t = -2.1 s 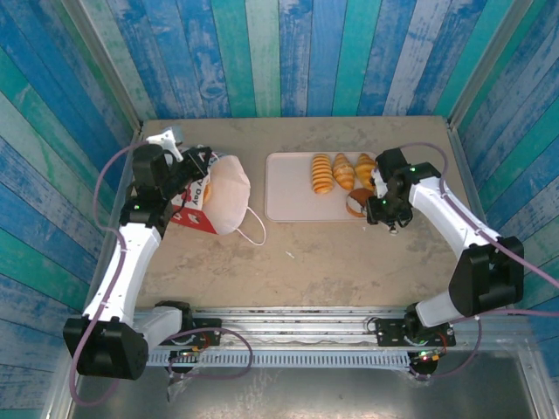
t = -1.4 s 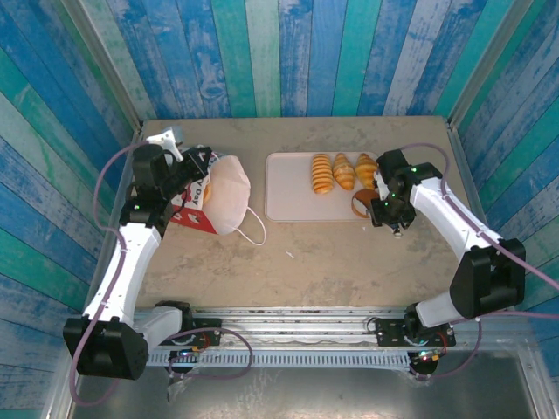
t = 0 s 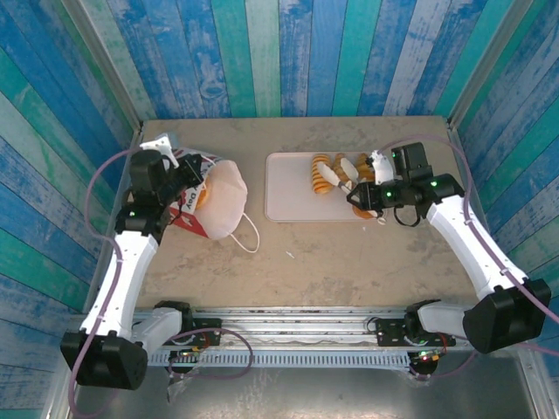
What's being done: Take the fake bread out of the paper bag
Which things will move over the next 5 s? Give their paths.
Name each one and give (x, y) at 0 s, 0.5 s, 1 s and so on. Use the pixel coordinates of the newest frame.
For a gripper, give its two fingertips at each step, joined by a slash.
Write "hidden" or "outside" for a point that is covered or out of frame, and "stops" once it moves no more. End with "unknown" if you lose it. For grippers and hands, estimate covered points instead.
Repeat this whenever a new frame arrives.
white-tipped tongs: (350, 189) (324, 192) (299, 196) (269, 209) (241, 211) (228, 208) (220, 208) (215, 209) (220, 207) (236, 208) (233, 209)
robot's right gripper: (348, 198)/(363, 196) (319, 203)/(331, 198) (301, 208)/(311, 202) (263, 233)/(272, 226) (243, 222)/(255, 216) (232, 217)/(247, 211) (224, 221)/(240, 215) (217, 216)/(234, 211) (224, 217)/(237, 211) (245, 216)/(257, 206) (241, 224)/(255, 211)

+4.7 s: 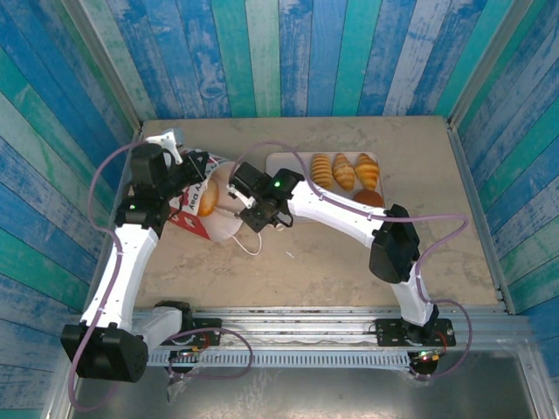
large oval bread loaf: (201, 196) (201, 196) (201, 196) (201, 196) (202, 196) (211, 200) (220, 206) (231, 210) (268, 194) (280, 188) (287, 183)
white-tipped tongs: (242, 210) (227, 209) (224, 207) (218, 208) (220, 208) (234, 210) (248, 216) (265, 221) (300, 214) (305, 203) (306, 193)
robot's right gripper: (249, 223)/(261, 211) (231, 220)/(247, 209) (227, 218)/(245, 210) (221, 220)/(239, 212) (224, 219)/(238, 212) (237, 220)/(250, 209) (251, 228)/(261, 215) (267, 233)/(277, 218) (301, 223)/(313, 209) (315, 214)/(327, 202) (308, 204)/(320, 192)

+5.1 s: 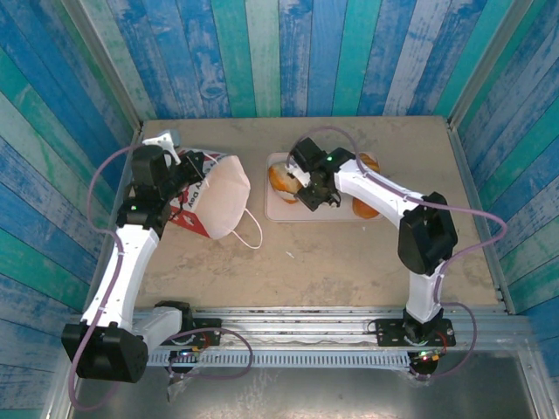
large oval bread loaf: (286, 182) (289, 183) (291, 182) (290, 175) (289, 174) (290, 174) stops
white-tipped tongs: (306, 192) (307, 191) (311, 190) (309, 180) (308, 178) (311, 178) (313, 178) (315, 177) (316, 176) (319, 177) (322, 181)
robot's left gripper: (203, 155)/(203, 155) (203, 155)/(203, 155) (204, 156)/(204, 156) (203, 155)/(203, 155) (203, 156)/(203, 156) (202, 156)/(202, 156) (203, 156)/(203, 156) (202, 157)/(202, 157) (202, 157)/(202, 157) (199, 157)/(199, 157) (188, 166)/(188, 166)
robot's right gripper: (308, 203)/(320, 191) (310, 202)/(324, 188) (315, 200)/(326, 186) (314, 190)/(322, 177) (314, 188)/(321, 175) (316, 188)/(325, 174) (320, 188)/(328, 175) (323, 184)/(332, 171) (322, 187)/(330, 175) (321, 188)/(331, 176) (323, 189)/(335, 178)

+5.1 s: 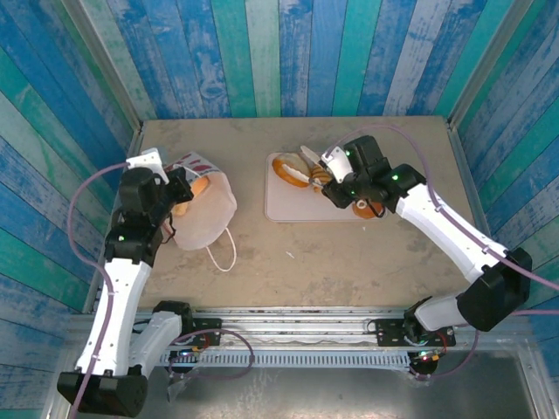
small twisted orange pastry: (176, 205) (173, 209) hidden hidden hidden hidden hidden hidden hidden (206, 202) (214, 209)
white-tipped tongs: (323, 182) (312, 182) (277, 207) (242, 224) (225, 216) (212, 211) (205, 211) (202, 210) (209, 212) (228, 215) (240, 222)
robot's left gripper: (183, 169)/(183, 169) (185, 173)/(185, 173) (201, 164)/(201, 164) (206, 161)/(206, 161) (209, 158)/(209, 158) (210, 157)/(210, 157) (212, 157)/(212, 157) (213, 157)/(213, 157) (209, 158)/(209, 158) (202, 158)/(202, 158) (202, 160)/(202, 160)
robot's right gripper: (324, 191)/(336, 180) (312, 193)/(324, 183) (285, 211)/(293, 204) (243, 232)/(252, 228) (226, 225)/(236, 222) (213, 220)/(224, 217) (207, 222)/(220, 219) (202, 223)/(213, 221) (210, 226)/(218, 222) (228, 224)/(235, 219) (250, 218)/(258, 210)

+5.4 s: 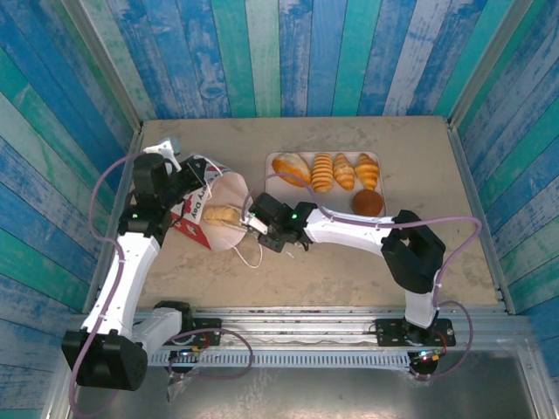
small twisted orange pastry: (221, 215) (220, 222) (219, 221) (218, 218) (218, 219) (218, 219) (221, 218) (244, 212) (273, 204) (294, 205) (305, 205)
white-tipped tongs: (250, 227) (258, 231) (263, 225) (259, 223) (256, 224) (253, 224) (259, 223) (286, 223) (316, 223) (331, 222) (338, 220)
robot's left gripper: (204, 161)/(204, 161) (206, 161)/(206, 161) (207, 162)/(207, 162) (208, 162)/(208, 162) (209, 162)/(209, 162) (209, 162)/(209, 162) (210, 162)/(210, 162) (215, 159)/(215, 159) (218, 160)/(218, 160) (216, 162)/(216, 162) (222, 161)/(222, 161)
robot's right gripper: (265, 238)/(270, 227) (265, 243)/(270, 230) (270, 238)/(276, 224) (261, 234)/(269, 219) (261, 237)/(269, 223) (259, 237)/(267, 224) (261, 236)/(268, 225) (286, 234)/(292, 223) (319, 232)/(327, 221) (331, 232)/(340, 223) (337, 230)/(348, 219)

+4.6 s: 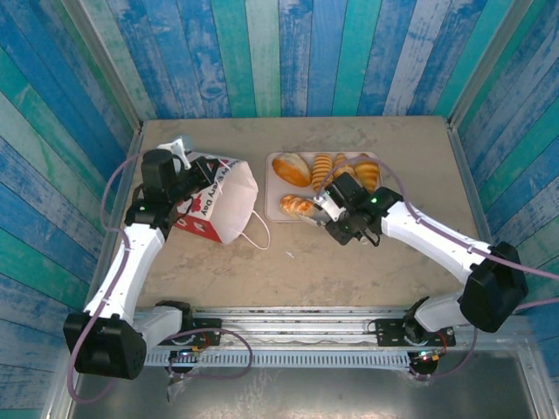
red and white paper bag: (206, 196) (206, 196) (206, 196) (206, 196) (206, 196) (206, 196) (206, 196) (202, 196) stops
small twisted orange pastry: (298, 206) (307, 205) (312, 205) (312, 205) (312, 205) (324, 205) (333, 205) (335, 205) (335, 205) hidden hidden
white-tipped tongs: (333, 222) (340, 219) (345, 214) (328, 205) (321, 209) (331, 212) (336, 210) (331, 205) (322, 198) (302, 203) (274, 216)
robot's left gripper: (218, 162)/(218, 162) (222, 161)/(222, 161) (222, 161)/(222, 161) (222, 161)/(222, 161) (222, 162)/(222, 162) (222, 162)/(222, 162) (222, 162)/(222, 162) (218, 161)/(218, 161) (191, 163)/(191, 163) (191, 165)/(191, 165) (207, 172)/(207, 172)
robot's right gripper: (332, 232)/(341, 223) (340, 230)/(351, 219) (350, 229)/(361, 218) (323, 217)/(335, 206) (320, 221)/(331, 212) (328, 221)/(340, 215) (336, 221)/(349, 215) (331, 213)/(345, 206) (325, 205)/(339, 198) (304, 208)/(314, 200) (285, 228)/(293, 219)

